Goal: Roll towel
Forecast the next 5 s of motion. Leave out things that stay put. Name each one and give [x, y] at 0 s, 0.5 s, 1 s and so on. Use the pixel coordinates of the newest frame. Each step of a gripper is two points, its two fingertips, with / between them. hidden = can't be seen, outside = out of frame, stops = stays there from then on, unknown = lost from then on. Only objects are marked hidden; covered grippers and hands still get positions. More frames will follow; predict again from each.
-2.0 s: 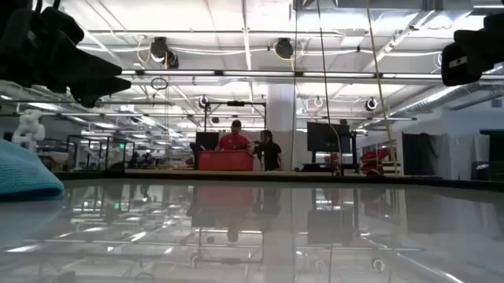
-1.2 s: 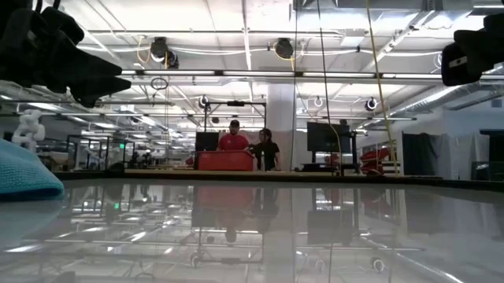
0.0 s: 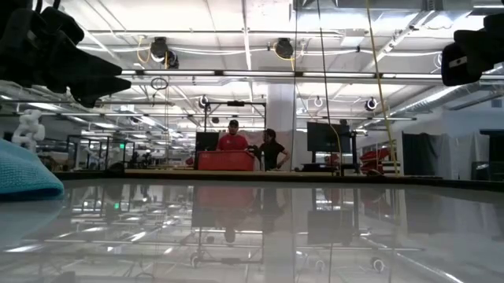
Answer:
robot's right gripper: [492, 18]/[462, 32] [492, 18]/[462, 32] [492, 18]/[462, 32] [492, 18]/[462, 32] [492, 18]/[462, 32] [492, 18]/[462, 32] [492, 18]/[462, 32] [492, 18]/[462, 32] [492, 18]/[462, 32] [492, 16]/[462, 30] outside/[462, 17]

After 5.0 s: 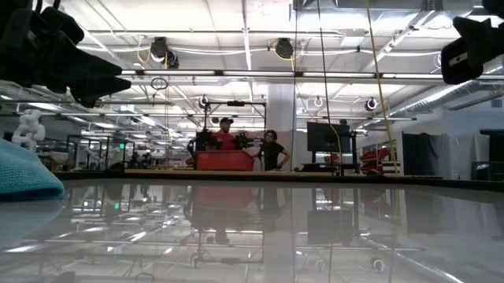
blue microfiber towel: [20, 172] [20, 172] [20, 172] [20, 172] [20, 172] [20, 172] hidden hidden [120, 96] [300, 80] [303, 87]
robot's left gripper: [131, 84]/[120, 71] [131, 84]/[120, 71] [131, 84]/[120, 71] [131, 84]/[120, 71] [131, 84]/[120, 71] [131, 84]/[120, 71] [131, 84]/[120, 71] [131, 84]/[120, 71] [131, 84]/[120, 71] [133, 63]/[122, 44] [134, 57]/[127, 34]
robot's right gripper: outside/[462, 17] outside outside outside outside outside/[24, 83] outside/[41, 182] [46, 162]/[47, 162] outside outside outside

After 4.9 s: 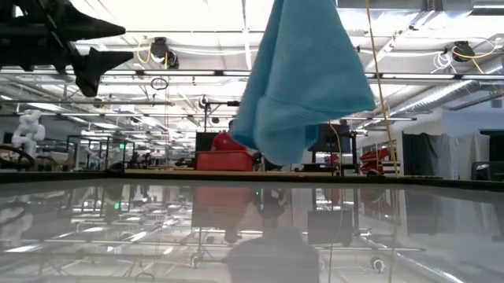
blue microfiber towel: [302, 86] [306, 87] [310, 88] [308, 88] [306, 90] [305, 93] [305, 100] [284, 106] [263, 121] [263, 148] [266, 158]
robot's left gripper: [133, 53]/[124, 30] [140, 57]/[133, 33] [150, 29]/[131, 0] [230, 40]/[215, 33] [302, 102]/[295, 121] [291, 136]/[291, 138] [261, 0]/[260, 1] outside outside [253, 23]/[253, 23] [246, 64]/[246, 64]
robot's right gripper: outside outside outside outside outside outside [348, 6]/[348, 6] [373, 61]/[369, 66] outside/[336, 18] [251, 93]/[256, 87] [190, 166]/[205, 155]

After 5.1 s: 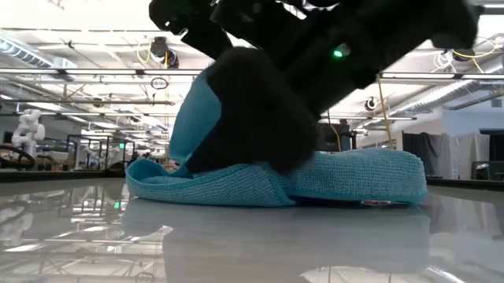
blue microfiber towel: [266, 159] [265, 159] [262, 155] [257, 130] [254, 90] [43, 94] [165, 90] [110, 98] [110, 95] [109, 94] [106, 93]
robot's left gripper: [243, 66]/[243, 66] [242, 61]/[242, 61] [234, 65]/[234, 65] [209, 18]/[209, 18] outside outside outside outside outside outside outside
robot's right gripper: [190, 166]/[205, 155] [184, 167]/[198, 162] [191, 174]/[191, 174] [257, 27]/[257, 27] outside outside outside outside outside outside outside

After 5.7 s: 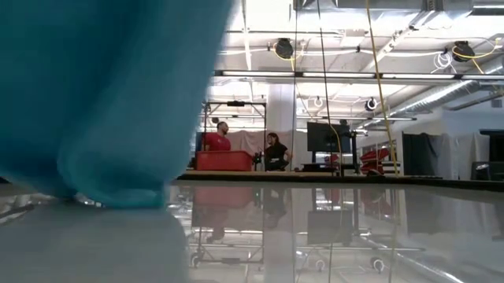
blue microfiber towel: [102, 93] [152, 116] [201, 140] [237, 154] [264, 161] [291, 169] [290, 165] [288, 162] [285, 158] [283, 153] [282, 148]
robot's left gripper: outside outside [203, 11]/[203, 11] [234, 81]/[234, 81] [264, 94]/[264, 94] [260, 133]/[260, 133] [255, 113]/[255, 113] [240, 125]/[240, 125] [254, 100]/[254, 100] [232, 118]/[232, 118] [196, 111]/[196, 111]
robot's right gripper: outside outside [312, 53]/[312, 53] [318, 119]/[318, 119] [340, 127]/[340, 127] [359, 117]/[359, 117] [364, 115]/[364, 115] [361, 106]/[361, 106] [366, 103]/[366, 103] [362, 96]/[362, 96] [379, 92]/[379, 92]

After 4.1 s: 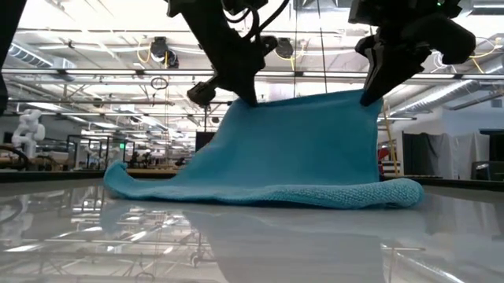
blue microfiber towel: [283, 157] [283, 152] [280, 149] [272, 160] [264, 182] [264, 183] [264, 183] [283, 186] [297, 187] stops
robot's left gripper: [253, 103]/[253, 103] [225, 117]/[225, 117] [188, 115]/[188, 115] [172, 109]/[172, 109] [152, 175]/[136, 179] [158, 159]/[113, 165] [213, 148]/[193, 160] [215, 172]/[202, 185] [243, 145]/[234, 161] [272, 129]/[260, 138] [237, 188]/[220, 201]
robot's right gripper: [367, 104]/[367, 104] [357, 86]/[357, 86] [385, 111]/[385, 111] [426, 141]/[426, 141] [469, 139]/[425, 144] [425, 153]/[401, 145] [355, 136]/[342, 133] [386, 227]/[365, 217] [383, 151]/[360, 153] [380, 151]/[365, 148] [397, 186]/[383, 183]

